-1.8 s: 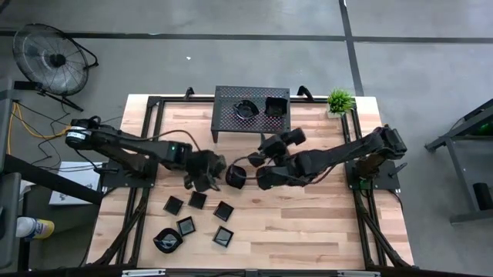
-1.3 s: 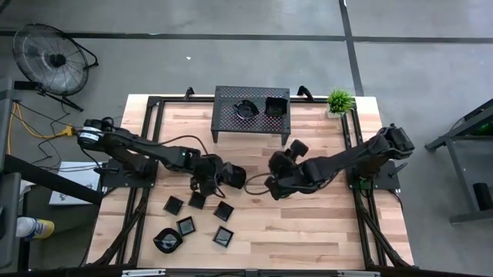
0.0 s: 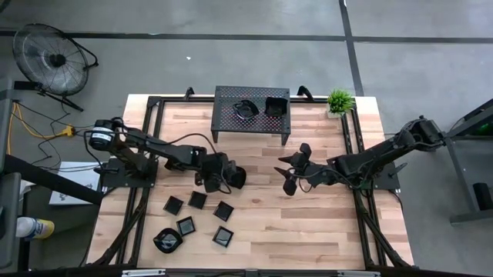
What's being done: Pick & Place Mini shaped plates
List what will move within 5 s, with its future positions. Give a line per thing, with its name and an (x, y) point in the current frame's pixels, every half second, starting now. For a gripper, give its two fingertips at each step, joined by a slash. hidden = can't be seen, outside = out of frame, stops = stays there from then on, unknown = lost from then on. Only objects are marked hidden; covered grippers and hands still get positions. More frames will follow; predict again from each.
black leaf-shaped mini dish: (236, 177) (236, 177) (237, 177) (237, 175) (238, 173) (239, 159) (240, 143) (241, 128) (243, 117) (246, 107) (246, 105)
robot's left gripper: (230, 179)/(225, 180) (231, 177)/(227, 178) (229, 177)/(228, 178) (229, 178)/(229, 178) (229, 177)/(229, 177) (227, 167)/(227, 167) (227, 155)/(227, 155) (231, 130)/(231, 130) (234, 113)/(234, 113) (239, 113)/(239, 113) (239, 113)/(239, 113)

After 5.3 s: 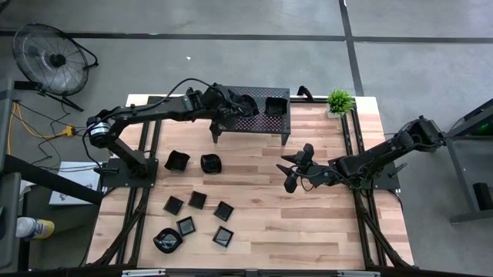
robot's left gripper: (239, 113)/(239, 113) (240, 115)/(240, 115) (240, 115)/(240, 115) (241, 116)/(241, 116) (242, 117)/(242, 117) (241, 116)/(241, 117) (241, 114)/(240, 117) (228, 116)/(227, 119) (211, 140)/(209, 143) (200, 155)/(198, 157) (200, 169)/(198, 170)

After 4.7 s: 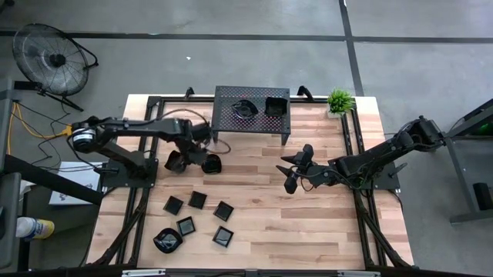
robot's left gripper: (198, 161)/(196, 163) (203, 168)/(201, 170) (205, 169)/(202, 170) (205, 169)/(202, 170) (206, 168)/(203, 169) stops

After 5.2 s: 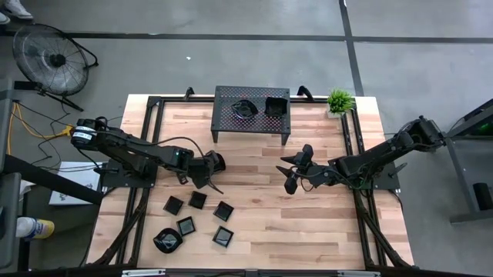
black leaf-shaped mini dish: (216, 162) (216, 162) (216, 162) (217, 161) (217, 161) (218, 160) (220, 159) (223, 160) (228, 151) (232, 137) (238, 120)
robot's left gripper: (210, 168)/(208, 169) (211, 168)/(209, 170) (212, 168)/(210, 170) (212, 165)/(210, 167) (211, 166)/(211, 166) (211, 166)/(211, 166) (213, 164)/(213, 164) (215, 166)/(215, 166) (221, 160)/(221, 160) (225, 143)/(225, 143) (230, 128)/(230, 128)

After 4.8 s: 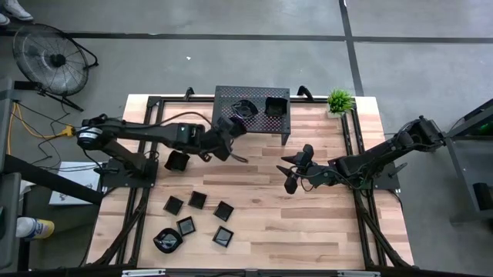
black leaf-shaped mini dish: (235, 127) (243, 109) (245, 102) (247, 103) (247, 104) (247, 106) stops
robot's left gripper: (227, 134)/(227, 134) (235, 119)/(235, 119) (239, 110)/(239, 110) (241, 110)/(241, 110) (241, 114)/(241, 114) (241, 115)/(241, 115) (240, 114)/(240, 114) (239, 115)/(239, 115) (240, 116)/(240, 116) (240, 114)/(239, 116) (236, 112)/(235, 115)

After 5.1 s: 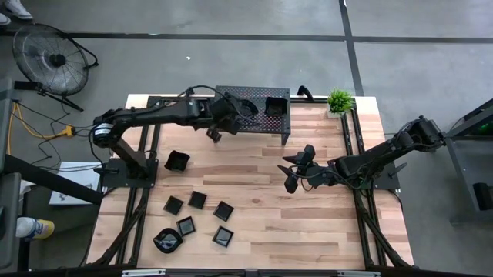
black square mini bowl: (177, 161) (177, 161) (177, 161) hidden hidden hidden (177, 161) (178, 161) (179, 161) (183, 161) (191, 162)
robot's left gripper: (233, 113)/(232, 115) (206, 124)/(205, 128) (191, 141)/(190, 145) (192, 161)/(190, 164) (189, 166)/(189, 169) (183, 169)/(183, 173) (181, 167)/(179, 175) (177, 167)/(175, 174) (177, 166)/(176, 170) (177, 168)/(177, 168) (187, 168)/(187, 168)

